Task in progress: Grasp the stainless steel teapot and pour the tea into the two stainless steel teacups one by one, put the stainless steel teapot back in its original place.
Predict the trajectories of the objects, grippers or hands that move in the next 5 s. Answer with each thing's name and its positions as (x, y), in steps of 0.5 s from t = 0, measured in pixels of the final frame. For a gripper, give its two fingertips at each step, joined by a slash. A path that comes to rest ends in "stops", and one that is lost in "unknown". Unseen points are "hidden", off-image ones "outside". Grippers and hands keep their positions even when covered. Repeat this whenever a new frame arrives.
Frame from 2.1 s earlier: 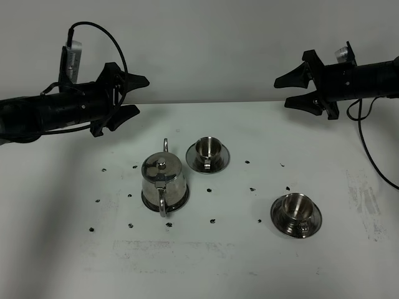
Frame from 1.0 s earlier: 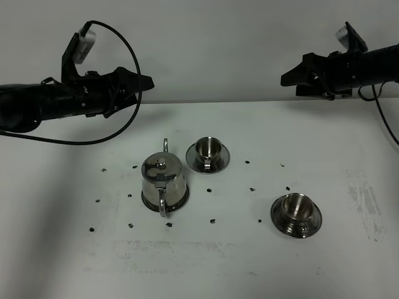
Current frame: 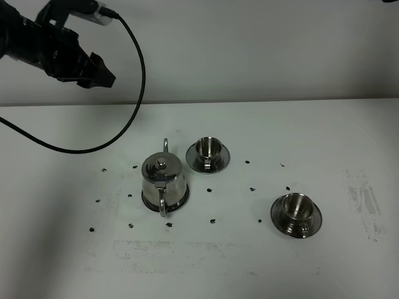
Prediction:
left gripper: (114, 81)/(102, 67) (86, 100)/(79, 85) (73, 119)/(69, 102) (107, 136)/(97, 118) (137, 151)/(121, 134) (152, 161)/(132, 146) (159, 168)/(136, 155) (166, 174)/(141, 166) (166, 174)/(141, 166) (172, 183)/(146, 176) (176, 188)/(150, 184)

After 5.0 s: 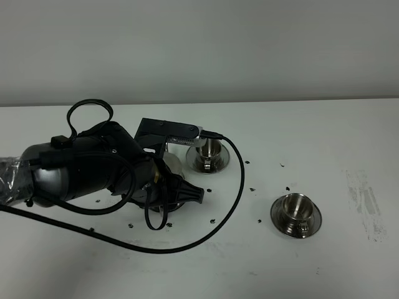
left gripper: (176, 188)/(150, 183) (176, 190)/(149, 188) (174, 192)/(148, 190) (174, 194)/(149, 191) (174, 195)/(150, 192) (170, 196)/(148, 192) (164, 196)/(143, 192) (159, 196)/(138, 192) (156, 196)/(135, 192) (156, 195)/(138, 191) (157, 195)/(142, 192)

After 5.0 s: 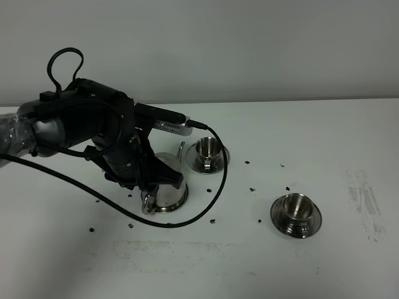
stainless steel teapot: (163, 179) (165, 178) (165, 178) (165, 177) (165, 175) (164, 172) (165, 151) (194, 135) (226, 145) (239, 156) (240, 160)
left gripper: (157, 196)/(142, 192) (159, 197)/(149, 194) (160, 195)/(151, 193) (160, 195)/(151, 193) (156, 195)/(148, 193) (154, 192)/(147, 189) (152, 171)/(146, 168) (173, 152)/(168, 147) (200, 156)/(197, 150) (211, 159)/(210, 153) (212, 159)/(213, 153)

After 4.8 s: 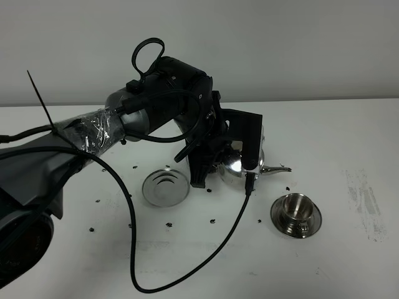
stainless steel teapot: (240, 159) (241, 161) (242, 162) (244, 162) (246, 163) (251, 163) (251, 163) (254, 160) (253, 159) (257, 156) (258, 155)
left gripper: (211, 160)/(211, 154) (213, 158)/(214, 152) (215, 156)/(217, 150) (217, 155)/(220, 149) (220, 154)/(224, 148) (226, 152)/(230, 146) (228, 151)/(232, 145) (232, 148)/(236, 142) (231, 146)/(235, 141) (235, 144)/(240, 139) (237, 142)/(242, 137)

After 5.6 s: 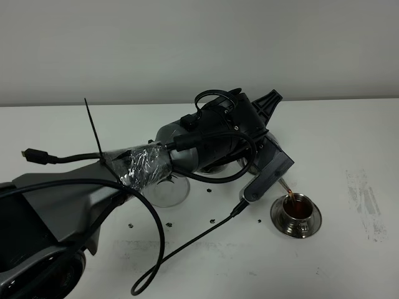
stainless steel teapot: (259, 154) (261, 153) (262, 155) (260, 156) (258, 148) (237, 166) (228, 196) (231, 219) (228, 218) (210, 192) (186, 160)
left gripper: (239, 141)/(244, 136) (241, 140)/(246, 135) (241, 143)/(245, 138) (236, 145)/(240, 139) (231, 142)/(233, 136) (208, 167)/(209, 160) (203, 207)/(199, 201) (206, 230)/(202, 224) (204, 230)/(200, 224) (186, 203)/(183, 197) (163, 169)/(161, 163)

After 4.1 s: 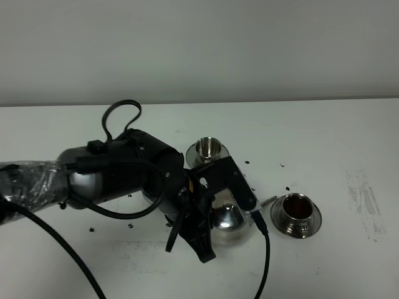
stainless steel teapot: (228, 217) (204, 184) (180, 152) (157, 120) (157, 116) (159, 123) (159, 118) (162, 119) (165, 119) (169, 119) (172, 116)
left gripper: (203, 229)/(199, 222) (180, 195)/(177, 189) (157, 161)/(155, 155) (134, 128)/(133, 122) (134, 122)/(134, 116) (136, 126)/(137, 119) (137, 119)/(137, 113) (140, 117)/(142, 111) (144, 116)/(146, 110) (148, 114)/(150, 108) (151, 110)/(154, 105)

